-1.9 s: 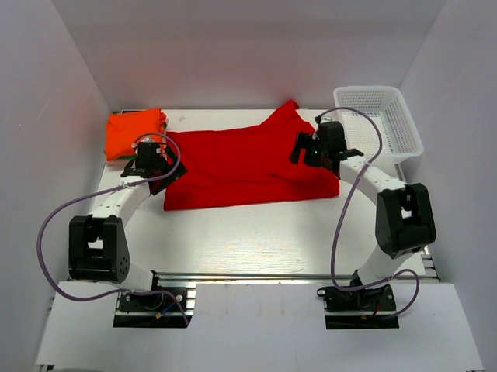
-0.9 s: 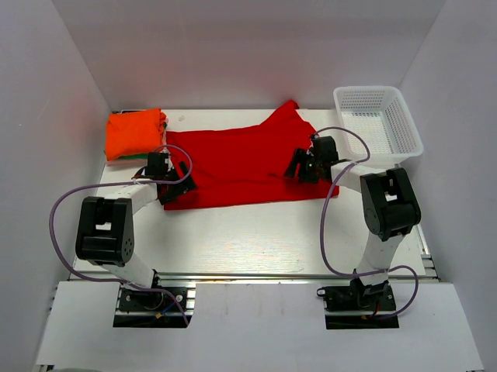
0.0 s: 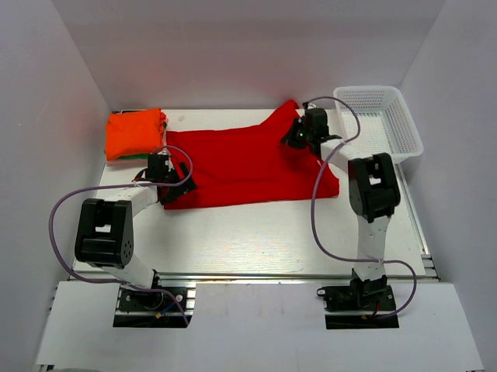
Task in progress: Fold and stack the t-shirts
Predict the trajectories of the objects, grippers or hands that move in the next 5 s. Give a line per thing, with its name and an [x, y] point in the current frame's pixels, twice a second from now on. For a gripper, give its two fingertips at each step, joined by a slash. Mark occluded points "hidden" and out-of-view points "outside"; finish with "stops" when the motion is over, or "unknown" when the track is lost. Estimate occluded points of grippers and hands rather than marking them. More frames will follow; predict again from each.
red t-shirt: [252, 164] [252, 164] [254, 166] [260, 200] [261, 208] stops
robot's left gripper: [177, 198]/[196, 188] [176, 199]/[195, 189] [178, 200]/[198, 190] [178, 233]/[197, 221] [168, 207]/[187, 193] [168, 182]/[181, 175] [170, 176]/[180, 172] [175, 168]/[178, 167] [175, 170]/[175, 170] [174, 171]/[174, 171] [169, 172]/[169, 172]
robot's right gripper: [282, 140]/[282, 140] [277, 148]/[295, 153] [287, 175]/[305, 181] [299, 219]/[316, 228] [297, 203]/[317, 206] [284, 151]/[304, 153] [292, 141]/[312, 142] [294, 138]/[313, 140] [293, 135]/[313, 137] [303, 137]/[303, 137] [311, 136]/[311, 136]

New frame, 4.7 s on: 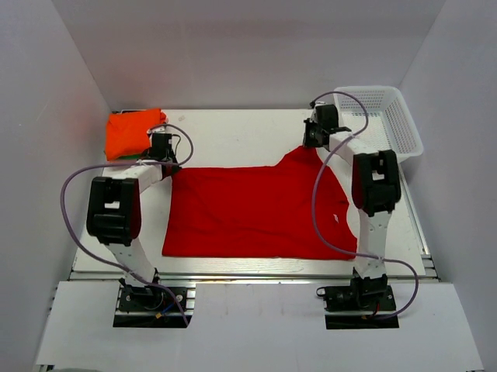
red t-shirt: [261, 208] [261, 212] [260, 220] [260, 225] [260, 226] [260, 226] [260, 226] [260, 226] [260, 226] [259, 226] [256, 226]
robot's left gripper: [172, 170]/[172, 170] [168, 176]/[168, 176] [167, 196]/[167, 196] [167, 205]/[167, 205] [145, 232]/[163, 214] [165, 209]/[185, 195] [189, 210]/[209, 201] [188, 212]/[207, 203] [187, 211]/[207, 202] [186, 211]/[206, 202] [181, 214]/[202, 204]
robot's right gripper: [305, 142]/[305, 142] [318, 149]/[318, 149] [333, 174]/[333, 174] [344, 199]/[344, 199] [328, 220]/[348, 231] [316, 218]/[336, 226] [311, 209]/[332, 214] [317, 206]/[340, 212] [318, 206]/[335, 210] [321, 207]/[321, 207] [336, 209]/[336, 209]

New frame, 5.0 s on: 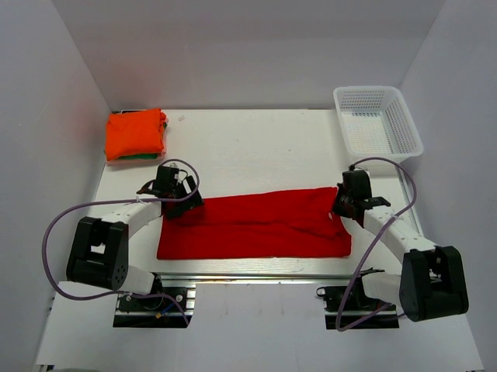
red t-shirt: [256, 226] [253, 230] [252, 233] [250, 221] [248, 208] [248, 208] [249, 206] [255, 200] [262, 194] stops
robot's left gripper: [181, 214]/[202, 204] [177, 224]/[198, 213] [177, 245]/[198, 233] [183, 246]/[204, 235] [201, 253]/[222, 248] [205, 234]/[226, 234] [210, 239]/[233, 244] [232, 243]/[255, 252] [246, 242]/[268, 253] [248, 255]/[269, 267] [253, 247]/[273, 261]
robot's right gripper: [336, 209]/[336, 209] [318, 197]/[333, 200] [297, 218]/[315, 221] [292, 177]/[310, 184] [271, 142]/[287, 144] [274, 141]/[293, 142] [276, 177]/[296, 178] [264, 146]/[282, 148] [273, 141]/[290, 142] [280, 128]/[299, 128] [287, 149]/[306, 150]

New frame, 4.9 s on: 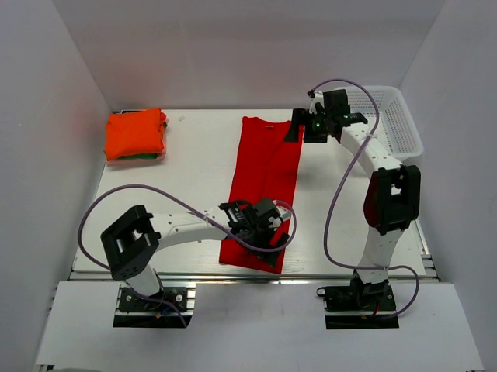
red t-shirt: [262, 194] [262, 194] [262, 194] [262, 194] [262, 194] [262, 194] [262, 194] [262, 195] [265, 192] [266, 180] [264, 169]
robot's left gripper: [255, 251]/[275, 265] [236, 237]/[259, 248] [241, 239]/[263, 249] [252, 246]/[271, 258] [260, 252]/[278, 265] [260, 248]/[277, 262] [254, 245]/[271, 259] [261, 260]/[276, 273] [262, 256]/[278, 269] [269, 232]/[286, 241] [257, 224]/[275, 237]
robot's right gripper: [285, 140]/[304, 141] [299, 179]/[319, 179] [306, 187]/[326, 187] [307, 190]/[327, 191] [307, 190]/[328, 191] [306, 193]/[326, 193] [303, 195]/[322, 195] [295, 198]/[313, 199] [276, 189]/[292, 190] [266, 159]/[281, 163] [270, 144]/[287, 147]

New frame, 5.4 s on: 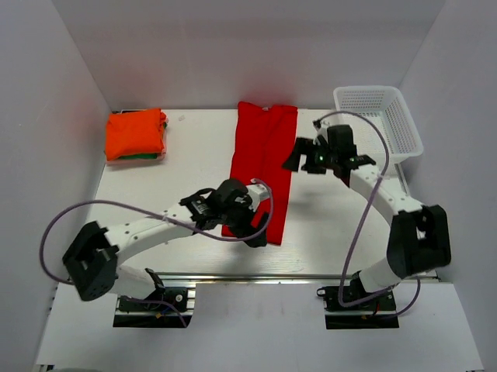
red t-shirt: [260, 172] [260, 172] [260, 172] [260, 176] [259, 178] [260, 178] [261, 168] [260, 158] [260, 154] stops
robot's left gripper: [248, 229]/[266, 243] [203, 231]/[226, 232] [226, 226]/[233, 226] [229, 236]/[230, 236] [225, 241]/[231, 241] [227, 243]/[227, 243] [238, 210]/[238, 210] [236, 169]/[236, 169] [238, 150]/[238, 150] [237, 149]/[237, 149] [220, 145]/[239, 141]
robot's right gripper: [282, 166]/[300, 168] [281, 232]/[299, 236] [272, 237]/[280, 240] [278, 241]/[278, 241] [279, 244]/[279, 244] [280, 245]/[280, 245] [277, 217]/[277, 217] [284, 176]/[284, 176] [288, 159]/[288, 159] [288, 154]/[288, 154] [284, 142]/[301, 146]

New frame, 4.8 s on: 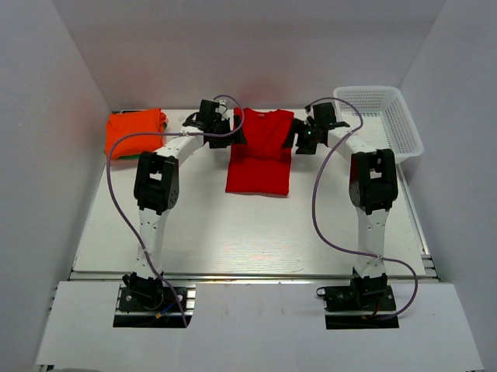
red t-shirt: [261, 152] [261, 152] [260, 150] [259, 147] [259, 147] [259, 147] [256, 153] [255, 174] [255, 203] [253, 212] [252, 212]
robot's left gripper: [226, 146]/[245, 143] [222, 166]/[239, 163] [218, 197]/[236, 196] [211, 206]/[230, 204] [209, 186]/[229, 184] [215, 184]/[227, 182] [226, 182]/[226, 182] [224, 209]/[224, 209] [221, 218]/[221, 218] [219, 211]/[219, 211] [219, 187]/[219, 187]
robot's right gripper: [282, 148]/[296, 152] [272, 154]/[288, 155] [247, 169]/[262, 168] [243, 135]/[260, 135] [268, 163]/[288, 163] [271, 184]/[289, 187] [278, 188]/[278, 188] [285, 209]/[285, 209] [294, 227]/[294, 227] [291, 222]/[291, 222] [286, 200]/[286, 200]

